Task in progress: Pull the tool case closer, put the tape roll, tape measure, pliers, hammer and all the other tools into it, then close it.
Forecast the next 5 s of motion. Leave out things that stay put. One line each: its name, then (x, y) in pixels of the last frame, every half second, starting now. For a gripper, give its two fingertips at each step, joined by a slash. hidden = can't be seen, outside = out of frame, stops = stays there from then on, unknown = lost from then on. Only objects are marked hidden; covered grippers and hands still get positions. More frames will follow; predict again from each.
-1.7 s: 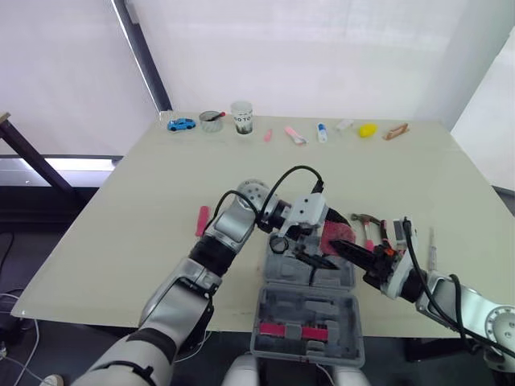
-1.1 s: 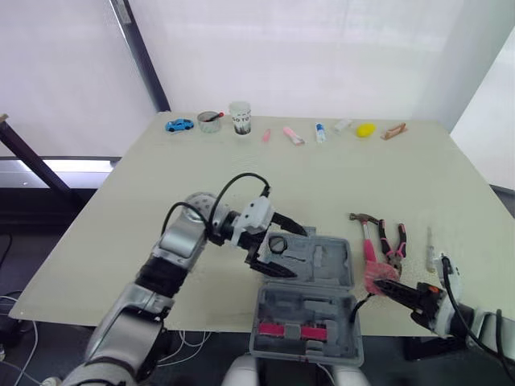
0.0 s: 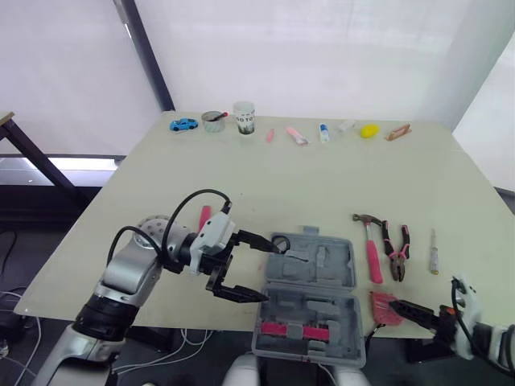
pink tape measure: (386, 308) (386, 308) (386, 308) (386, 308) (388, 307) (375, 276) (351, 252) (341, 254) (333, 251) stops
left gripper: (281, 252)/(270, 299) (279, 251)/(268, 299) (275, 256)/(264, 306) (273, 257)/(264, 307) (273, 257)/(264, 307) (266, 244)/(262, 289) (253, 229)/(257, 268) (244, 230)/(249, 268) (244, 233)/(250, 271) stops
right gripper: (389, 302)/(392, 308) (401, 289)/(393, 318) (391, 288)/(388, 325) (381, 291)/(380, 324) (383, 291)/(380, 323) (373, 262)/(370, 291) (351, 241)/(349, 265) (340, 244)/(338, 268) (337, 241)/(336, 267) (349, 236)/(345, 259) (336, 231)/(329, 243)

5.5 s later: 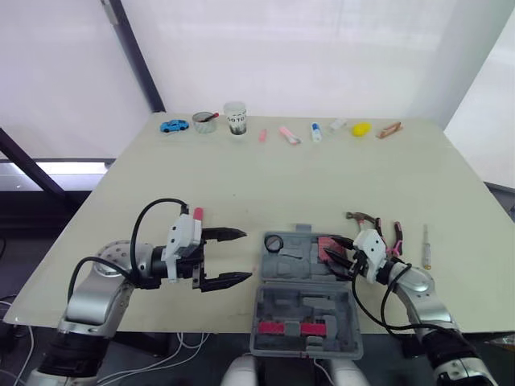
pink and black pliers: (389, 249) (388, 249) (387, 249) (387, 249) (387, 249) (387, 249) (387, 249) (387, 249) (386, 247) (392, 247) (374, 233)
left gripper: (247, 235)/(253, 274) (239, 227)/(249, 263) (232, 220)/(245, 251) (198, 236)/(216, 260) (164, 252)/(187, 269) (162, 254)/(184, 272) (210, 234)/(223, 263) (252, 219)/(256, 257) (269, 222)/(267, 265) (275, 223)/(270, 267) (266, 217)/(264, 260)
right gripper: (330, 237)/(323, 249) (340, 229)/(331, 239) (349, 220)/(339, 229) (403, 257)/(382, 264) (458, 293)/(426, 299) (474, 304)/(439, 309) (435, 277)/(405, 282) (402, 256)/(379, 260) (392, 256)/(382, 258) (396, 256)/(389, 259) (383, 242)/(378, 247)

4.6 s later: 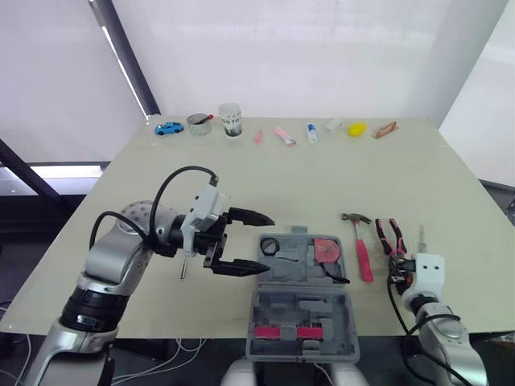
pink and black pliers: (394, 247) (369, 230) (307, 245) (295, 269) (291, 269) stops
left gripper: (275, 224)/(270, 268) (264, 216)/(262, 258) (237, 232)/(235, 273) (207, 228)/(207, 269) (214, 234)/(213, 274) (216, 233)/(215, 273) (217, 232)/(216, 273) (216, 239)/(216, 280) (186, 251)/(196, 282) (156, 263)/(177, 285) (151, 271)/(174, 285)
right gripper: (398, 256)/(391, 259) (379, 238)/(374, 244) (324, 240)/(321, 256) (310, 265)/(307, 273) (305, 266)/(303, 273) (300, 269)/(296, 278) (290, 259)/(291, 264) (290, 261)/(291, 265) (354, 270)/(343, 278) (419, 280)/(395, 291) (444, 285)/(416, 296)

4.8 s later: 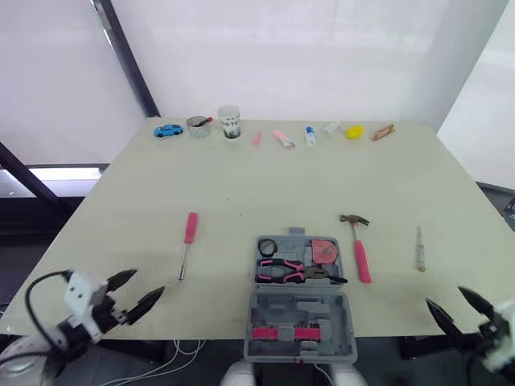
pink tape measure: (324, 252) (324, 252) (324, 252) (324, 252) (324, 252) (325, 251) (327, 250) (327, 246) (329, 234) (326, 231) (323, 228)
pink and black pliers: (291, 272) (291, 272) (291, 272) (291, 272) (291, 272) (292, 271) (293, 270) (294, 264) (297, 250) (295, 248) (294, 245)
grey tool case: (301, 298) (301, 298) (301, 298) (301, 298) (301, 298) (301, 298) (302, 296) (302, 290) (305, 274) (304, 271) (302, 268)
left gripper: (138, 270)/(165, 286) (172, 271)/(189, 284) (206, 272)/(213, 281) (234, 280)/(234, 283) (241, 286)/(241, 288) (250, 287)/(250, 290) (261, 283)/(260, 286) (263, 277)/(262, 279) (267, 262)/(266, 264) (266, 260)/(265, 262) (265, 258)/(264, 260)
right gripper: (458, 286)/(426, 299) (423, 283)/(402, 292) (387, 279)/(379, 285) (357, 285)/(356, 289) (346, 288)/(346, 290) (341, 288)/(340, 289) (340, 286)/(339, 288) (340, 280)/(339, 283) (341, 266)/(340, 269) (338, 262)/(338, 264) (336, 258)/(336, 261)

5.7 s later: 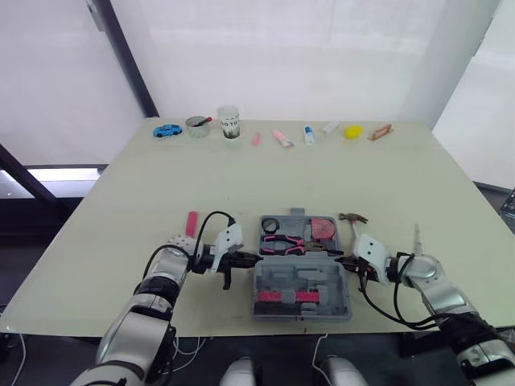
clear tester screwdriver: (420, 249) (420, 249) (420, 249) (420, 249) (420, 249) (420, 249) (420, 249) (420, 249) (420, 249) (410, 255) (397, 263)
left gripper: (263, 257)/(262, 260) (262, 257)/(262, 259) (262, 257)/(262, 259) (261, 257)/(260, 260) (258, 258)/(257, 261) (201, 267)/(214, 273) (143, 275)/(171, 285) (163, 251)/(190, 271) (225, 225)/(240, 257) (250, 223)/(258, 262) (266, 225)/(268, 270)
right gripper: (335, 259)/(335, 261) (333, 256)/(333, 258) (332, 253)/(332, 255) (338, 254)/(338, 257) (346, 257)/(345, 259) (409, 276)/(391, 278) (471, 295)/(437, 298) (484, 271)/(446, 271) (450, 243)/(416, 244) (426, 250)/(401, 251) (404, 263)/(390, 265)

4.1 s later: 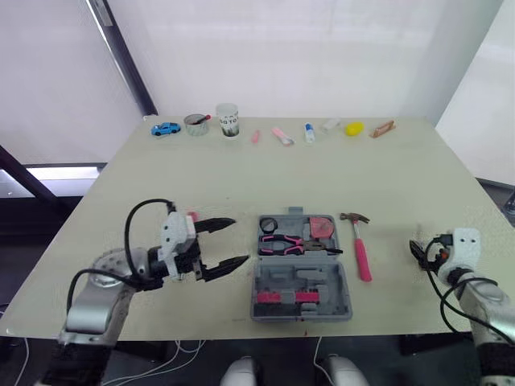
clear tester screwdriver: (420, 249) (407, 257) (394, 265) (387, 272) (387, 273) (387, 273) (389, 271) (392, 267) (391, 257) (394, 265) (394, 265)
left gripper: (237, 221)/(250, 256) (253, 223)/(260, 263) (269, 226)/(270, 271) (274, 232)/(272, 278) (272, 231)/(271, 276) (268, 226)/(270, 274) (262, 227)/(267, 274) (263, 229)/(267, 277) (266, 231)/(270, 279) stops
right gripper: (443, 239)/(410, 240) (422, 252)/(399, 254) (400, 266)/(388, 268) (407, 262)/(381, 264) (404, 241)/(388, 265) (385, 256)/(402, 282) (384, 271)/(402, 283) (385, 272)/(392, 275) (384, 251)/(382, 258) (389, 252)/(385, 256) (407, 248)/(384, 254)

